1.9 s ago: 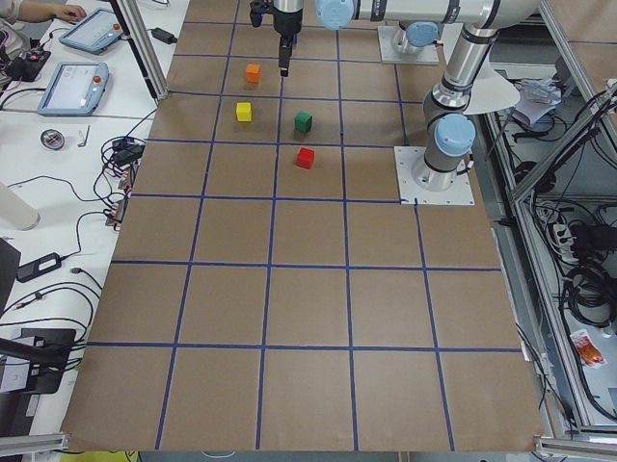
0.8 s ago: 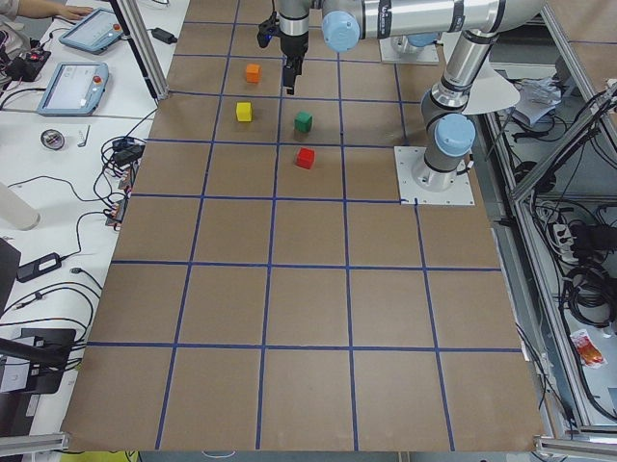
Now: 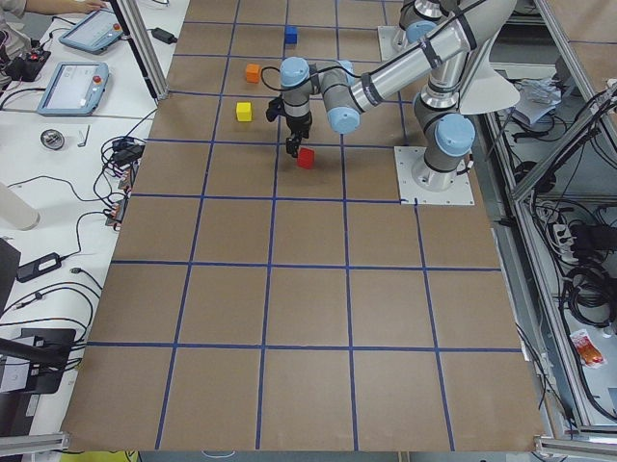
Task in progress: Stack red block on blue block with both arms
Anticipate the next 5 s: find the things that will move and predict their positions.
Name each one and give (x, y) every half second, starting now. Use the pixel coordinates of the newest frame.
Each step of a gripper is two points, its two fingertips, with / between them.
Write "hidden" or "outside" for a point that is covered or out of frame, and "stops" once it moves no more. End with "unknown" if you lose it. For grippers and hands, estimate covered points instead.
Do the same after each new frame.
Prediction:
red block: (306, 158) (301, 151) (296, 144) (290, 124) (283, 100) (279, 87) (279, 93) stops
robot's left gripper: (296, 156)/(306, 139) (301, 166)/(310, 149) (295, 157)/(300, 147) (275, 107)/(279, 97) (277, 89)/(280, 80) (277, 95)/(279, 86) (278, 97)/(280, 86) (266, 74)/(270, 59) (270, 53)/(275, 39) (287, 62)/(291, 45) (297, 71)/(297, 52)
robot's right gripper: outside outside outside outside outside outside outside outside outside (298, 3)/outside (282, 33)/(287, 19)

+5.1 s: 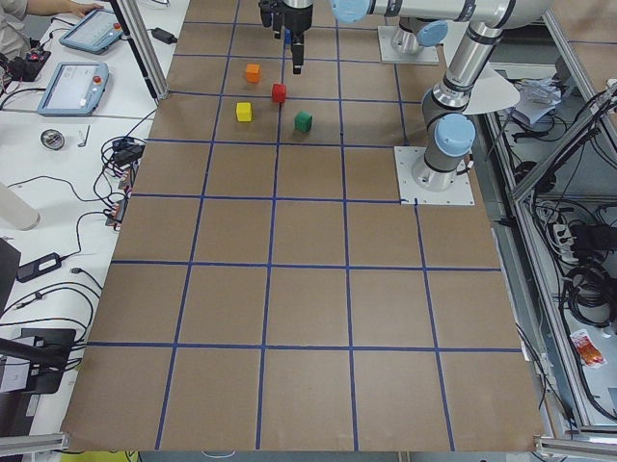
red block: (279, 93) (279, 93) (279, 93) (279, 93) (279, 92) (279, 89) (279, 58) (279, 32) hidden hidden (289, 21)
robot's left gripper: (297, 73)/(296, 54) (300, 78)/(298, 59) (298, 78)/(296, 59) (286, 70)/(285, 51) (284, 63)/(284, 44) (285, 63)/(285, 44) stops
robot's right gripper: (281, 37)/(286, 24) (277, 64)/(281, 50) (279, 82)/(283, 69) (280, 93)/(284, 80) (280, 97)/(283, 85) (280, 95)/(283, 88) (278, 69)/(281, 62) (283, 33)/(285, 25) (292, 20)/(292, 12) (291, 20)/(291, 13) (292, 27)/(291, 20)

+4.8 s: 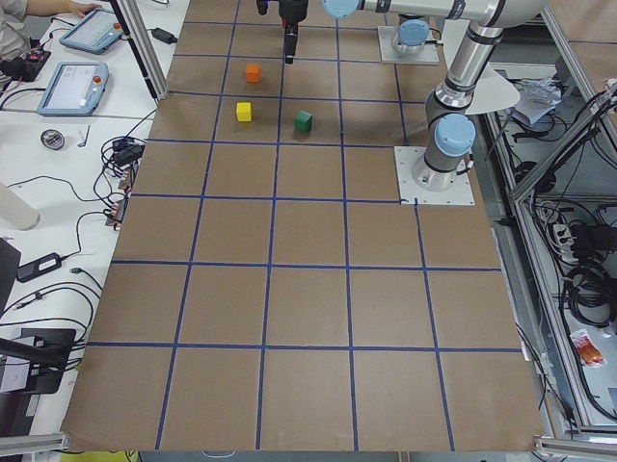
robot's right gripper: (291, 24)/(290, 17) (292, 28)/(291, 21) (292, 28)/(292, 21) (292, 29)/(291, 22) (293, 29)/(293, 22) (294, 29)/(294, 23) (294, 30)/(293, 19) (297, 20)/(296, 8) outside outside outside

